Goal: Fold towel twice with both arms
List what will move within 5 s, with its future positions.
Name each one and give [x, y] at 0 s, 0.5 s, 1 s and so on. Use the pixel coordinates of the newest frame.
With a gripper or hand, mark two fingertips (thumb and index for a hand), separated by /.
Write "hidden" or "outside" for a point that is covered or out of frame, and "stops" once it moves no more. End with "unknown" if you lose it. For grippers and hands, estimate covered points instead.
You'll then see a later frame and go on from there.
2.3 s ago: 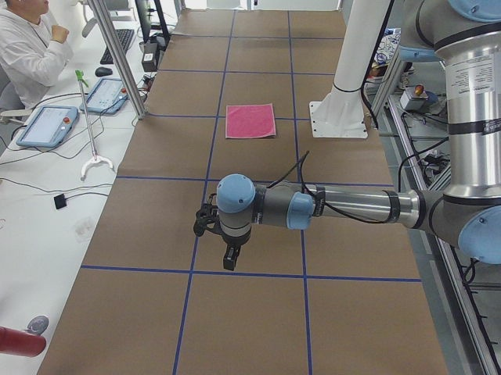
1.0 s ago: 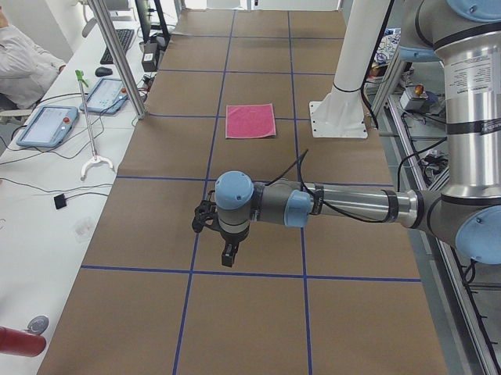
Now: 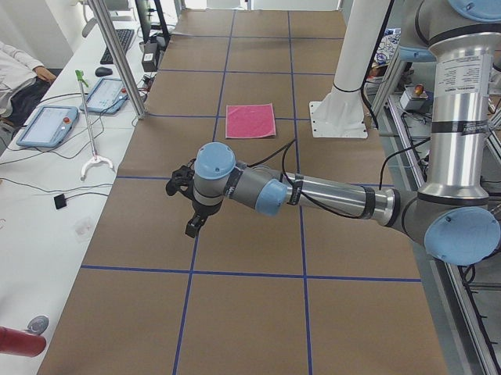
seated person's hand: [50, 75]/[56, 80] [35, 78]/[40, 83] [29, 78]/[32, 83] [27, 75]/[29, 82] [25, 73]/[27, 80] [26, 73]/[27, 80] [26, 73]/[27, 80] [26, 73]/[27, 80] [26, 73]/[27, 80] [18, 68]/[20, 76] [11, 63]/[14, 71]
robot's left gripper: [195, 232]/[211, 210] [192, 213]/[208, 192] [210, 187]/[221, 166] [230, 166]/[233, 144] [253, 144]/[250, 124] [271, 133]/[265, 114] [281, 127]/[274, 110] [281, 130]/[274, 115] [278, 134]/[271, 119] [274, 133]/[268, 118] [273, 135]/[268, 120]
robot's right gripper: [247, 1]/outside [243, 1]/outside [240, 8]/[239, 4] [242, 19]/[245, 18] [248, 34]/[254, 35] [254, 48]/[262, 50] [259, 65]/[267, 67] [259, 80]/[267, 81] stops

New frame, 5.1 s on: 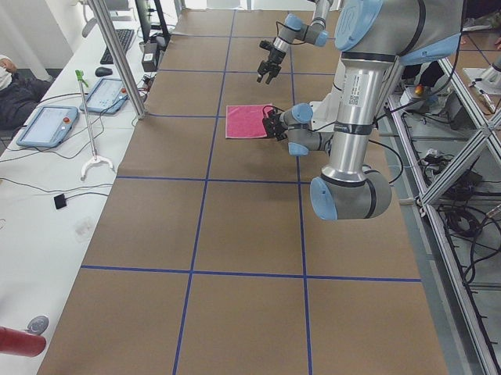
seated person's hand: [9, 63]/[13, 70] [15, 66]/[17, 73] [20, 69]/[22, 76] stops
robot's left gripper: [273, 135]/[268, 120] [272, 137]/[267, 122] [271, 137]/[266, 122] [272, 136]/[267, 122] [272, 135]/[267, 121] [272, 135]/[268, 123] [272, 133]/[269, 124] [274, 134]/[271, 125] [275, 134]/[272, 127] stops

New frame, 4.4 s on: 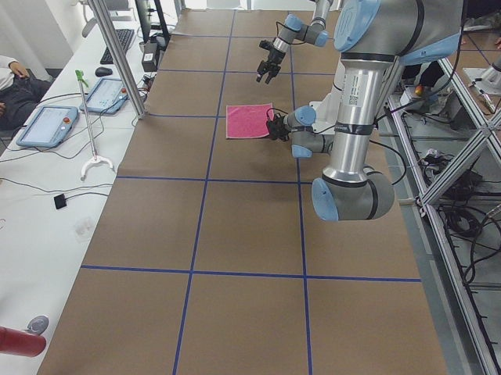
robot's left gripper: [275, 133]/[273, 129] [275, 132]/[274, 129] [274, 130]/[274, 130] [274, 129]/[274, 129] [274, 129]/[274, 129] [274, 130]/[274, 130] [274, 130]/[274, 130] [274, 129]/[274, 129] [276, 123]/[275, 122] [279, 114]/[279, 114] [279, 117]/[279, 117]
robot's right gripper: [258, 81]/[266, 83] [258, 82]/[266, 83] [258, 90]/[266, 90] [261, 97]/[269, 97] [266, 101]/[273, 100] [266, 103]/[272, 102] [267, 103]/[269, 103] [268, 101]/[268, 101] [273, 94]/[273, 94] [278, 90]/[278, 90] [272, 92]/[272, 92]

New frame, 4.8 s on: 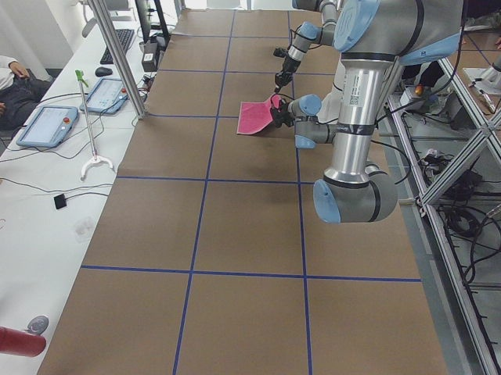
robot's left gripper: [279, 115]/[279, 115] [276, 119]/[276, 119] [268, 115]/[268, 115] [262, 116]/[262, 116] [258, 118]/[258, 118] [256, 119]/[256, 119] [253, 119]/[253, 119] [251, 121]/[251, 121] [250, 122]/[250, 122] [248, 124]/[248, 123] [248, 130]/[245, 121]
robot's right gripper: [276, 92]/[276, 92] [266, 90]/[266, 90] [261, 91]/[261, 91] [259, 92]/[259, 92] [256, 91]/[256, 91] [253, 90]/[253, 90] [251, 90]/[251, 90] [248, 93]/[248, 93] [247, 93]/[247, 93] [245, 93]/[245, 93] [241, 93]/[247, 92]

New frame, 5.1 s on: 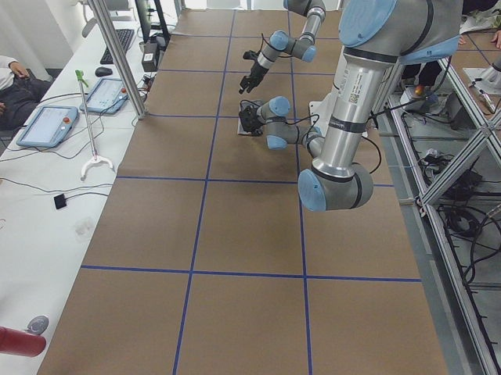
pink and grey towel: [250, 118] [250, 118] [250, 118] [250, 118] [250, 118] [250, 118] [250, 118] [250, 118] [250, 122] [249, 128] [248, 134]
robot's left gripper: [248, 130]/[244, 120] [249, 133]/[245, 116] [252, 135]/[248, 118] [255, 135]/[249, 118] [260, 136]/[254, 120] [261, 136]/[256, 123] [260, 135]/[257, 125] [260, 135]/[257, 127] [258, 132]/[258, 129] [256, 133]/[256, 133] [251, 142]/[251, 142]
robot's right gripper: [240, 92]/[247, 91] [234, 86]/[243, 83] [226, 72]/[233, 67] [222, 53]/[224, 45] [222, 39]/[221, 30] stops

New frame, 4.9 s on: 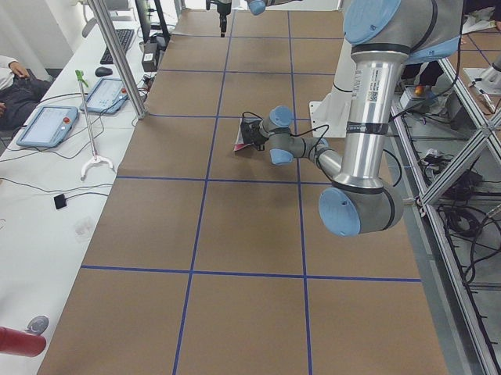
pink and grey towel: [248, 134] [247, 134] [247, 134] [250, 124] [251, 123] [251, 121] [251, 121] hidden hidden hidden hidden
robot's left gripper: [252, 142]/[252, 142] [249, 140]/[249, 140] [250, 124]/[250, 123] [254, 111]/[254, 111] [254, 106]/[254, 106] [252, 108]/[252, 102] [251, 111]/[251, 96] [242, 122]/[246, 109] [224, 150]/[232, 137] [210, 195]/[223, 178] [219, 242]/[229, 219]
robot's right gripper: [223, 36]/[222, 27] [223, 35]/[222, 26] [223, 35]/[222, 26] [222, 34]/[222, 26] [222, 34]/[222, 25] [222, 34]/[222, 26] [221, 31]/[220, 22] [227, 16]/[226, 8] [245, 8]/outside [251, 5]/outside [251, 5]/outside

